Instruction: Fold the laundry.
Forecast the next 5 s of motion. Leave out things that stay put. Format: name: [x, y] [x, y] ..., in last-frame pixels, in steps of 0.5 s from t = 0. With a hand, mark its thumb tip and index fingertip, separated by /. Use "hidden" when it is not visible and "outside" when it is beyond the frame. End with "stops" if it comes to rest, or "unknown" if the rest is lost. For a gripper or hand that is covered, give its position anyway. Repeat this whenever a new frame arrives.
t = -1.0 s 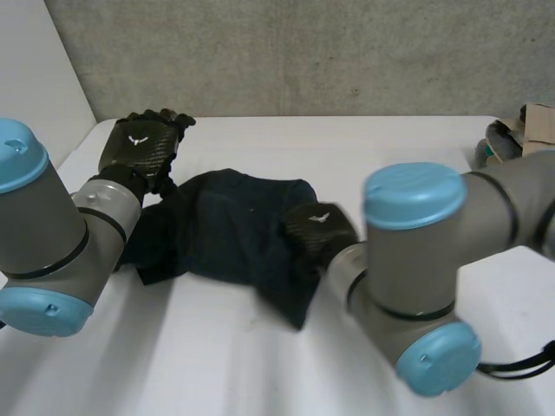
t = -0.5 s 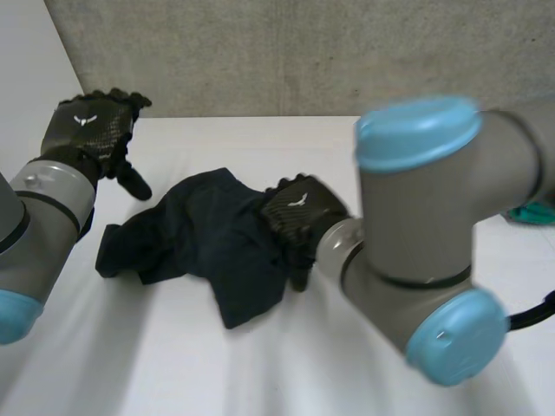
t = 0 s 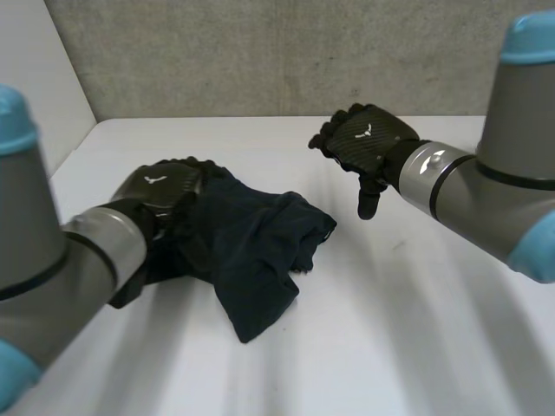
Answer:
dark navy shorts: [227, 245] [238, 222] [243, 205] [255, 223] [264, 240] [272, 251] [279, 258] [286, 264] [284, 267] [286, 270] [280, 228]
left robot hand: [193, 247]/[230, 178] [213, 204]/[228, 175] [201, 144]/[202, 115] [187, 114]/[182, 43] [220, 177]/[235, 91] [232, 230]/[257, 160] [209, 234]/[227, 190] [186, 238]/[196, 221] [185, 232]/[203, 159] [149, 224]/[173, 154] [163, 169]/[179, 124]
right robot hand: [366, 215]/[311, 145] [344, 196]/[319, 167] [345, 149]/[334, 118] [330, 158]/[319, 89] [364, 210]/[333, 141] [394, 247]/[356, 196] [400, 256]/[373, 217] [406, 264]/[390, 238] [388, 258]/[369, 236] [395, 260]/[371, 234] [384, 201]/[366, 177]

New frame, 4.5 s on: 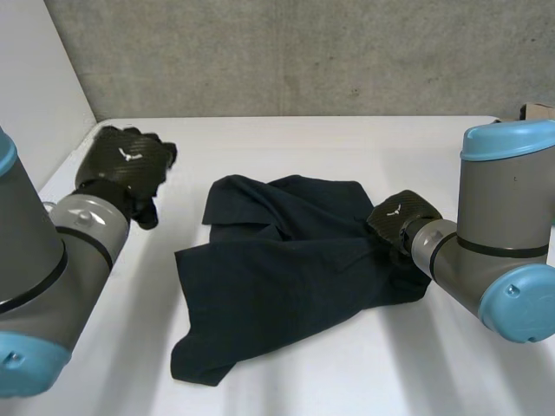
dark navy shorts: [286, 270] [280, 228] [274, 186] [270, 109] [284, 206] [283, 248] [283, 264] [276, 263] [272, 263] [271, 259] [272, 256]
left robot hand: [149, 224]/[173, 154] [163, 169]/[179, 124] [178, 115]/[185, 93] outside [199, 231]/[216, 195] [198, 222]/[223, 173] [206, 217]/[230, 181] [191, 219]/[205, 202] [165, 208]/[178, 160] [173, 414]/[212, 334] [198, 368]/[217, 338]
right robot hand: [395, 260]/[371, 234] [384, 201]/[366, 177] [373, 142]/[361, 120] outside [377, 242]/[356, 213] [399, 294]/[373, 265] [408, 315]/[381, 285] [405, 314]/[377, 283] [403, 310]/[373, 279] [401, 277]/[382, 251] [405, 264]/[390, 245]

